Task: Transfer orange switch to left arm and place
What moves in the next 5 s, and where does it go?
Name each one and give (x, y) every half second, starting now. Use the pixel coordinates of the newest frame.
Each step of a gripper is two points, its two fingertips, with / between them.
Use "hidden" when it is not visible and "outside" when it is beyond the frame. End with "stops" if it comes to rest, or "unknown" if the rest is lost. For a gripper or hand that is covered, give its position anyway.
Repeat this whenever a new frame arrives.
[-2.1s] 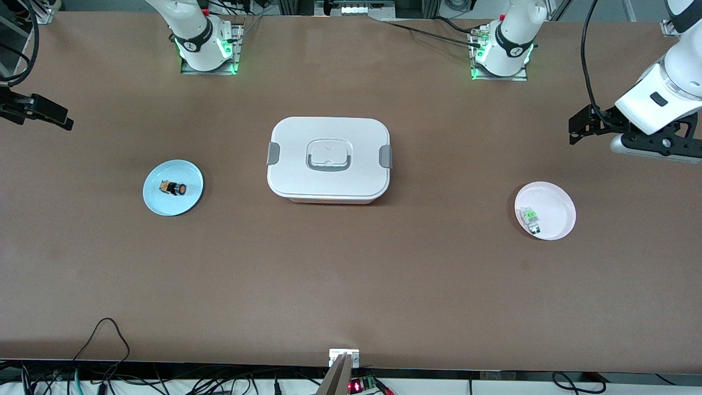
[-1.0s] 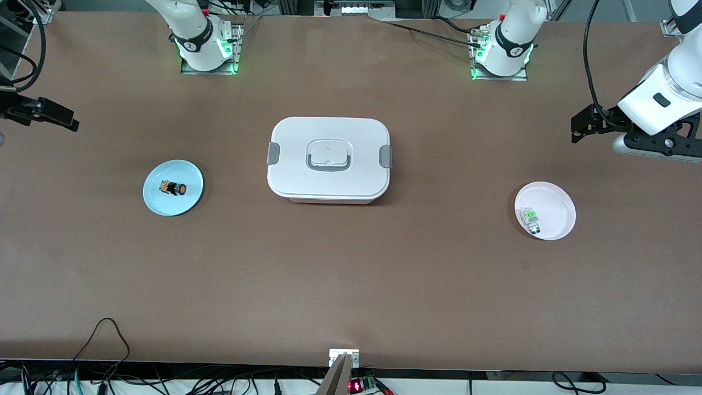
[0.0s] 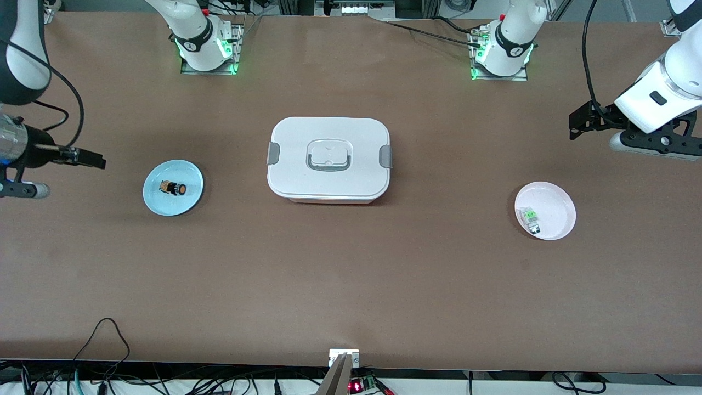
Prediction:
robot's right gripper: (64, 160)/(102, 164) (100, 177)/(134, 180) (124, 179)/(155, 181) (137, 179)/(166, 181) (146, 187)/(174, 189) (150, 188)/(178, 190) (153, 188)/(180, 190) (156, 188)/(183, 190) stops

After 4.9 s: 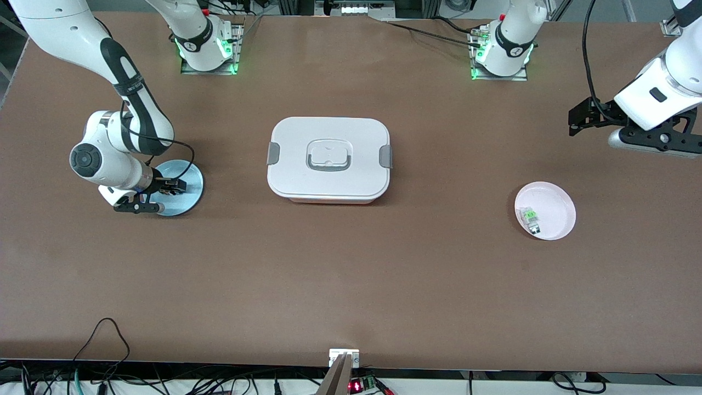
orange and black switch: (173, 188) (168, 190) (164, 187) (166, 185) (168, 188) (193, 183) (233, 173) (272, 163) (309, 157) (345, 151) (368, 147)
robot's left gripper: (572, 132)/(618, 139) (572, 133)/(617, 139) (572, 133)/(617, 140) (566, 132)/(610, 139) (564, 131)/(608, 139) (559, 128)/(601, 136) (527, 105)/(561, 117) (487, 99)/(510, 113) (459, 127)/(467, 135) (485, 169)/(473, 180) (438, 167)/(432, 177)
robot's right gripper: (161, 189)/(181, 190) (154, 197)/(175, 196) (144, 193)/(168, 191) (148, 192)/(173, 187) (153, 198)/(175, 182) (188, 196)/(201, 171) (224, 192)/(229, 163) (274, 182)/(275, 151) (311, 175)/(311, 143) (361, 167)/(363, 137) (374, 162)/(375, 133)

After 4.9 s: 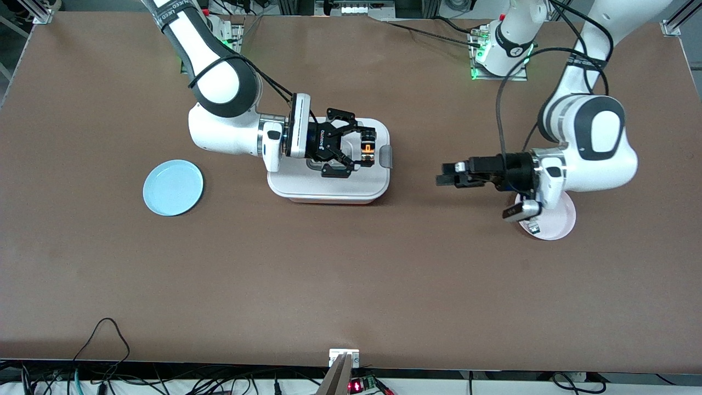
orange and black switch: (367, 147) (372, 146) (372, 146) (374, 145) (375, 145) (375, 146) (380, 148) (389, 152) (413, 158) (460, 168) hidden
robot's left gripper: (443, 170)/(437, 181) (411, 149)/(407, 162) (389, 142)/(389, 156) (374, 145)/(374, 157) (371, 147)/(371, 154) (370, 146)/(370, 153) (371, 150)/(372, 157) (380, 147)/(384, 157) (409, 152)/(413, 164) (455, 159)/(460, 172) (506, 175)/(510, 188)
robot's right gripper: (373, 162)/(375, 133) (377, 160)/(378, 131) (377, 160)/(379, 131) (379, 159)/(380, 130) (380, 159)/(382, 130) (377, 164)/(380, 125) (369, 170)/(374, 131) (339, 190)/(347, 153) (305, 197)/(317, 163) (226, 201)/(247, 176) (163, 184)/(197, 175)

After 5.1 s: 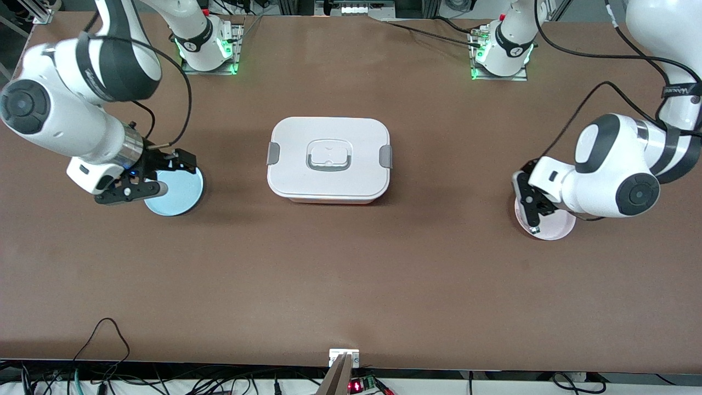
robot's left gripper: (517, 178)/(521, 192) (551, 204)/(553, 217) (553, 211)/(554, 223) (547, 212)/(548, 224) (545, 209)/(546, 223) (551, 198)/(553, 227) (575, 188)/(585, 219) (560, 184)/(583, 211) (561, 181)/(592, 206) (565, 184)/(602, 197) (577, 153)/(620, 157)
robot's right gripper: (157, 178)/(192, 171) (98, 138)/(142, 145) (38, 139)/(81, 152) (37, 143)/(79, 153) (38, 123)/(81, 129) (29, 123)/(73, 128) (25, 118)/(70, 124) stops

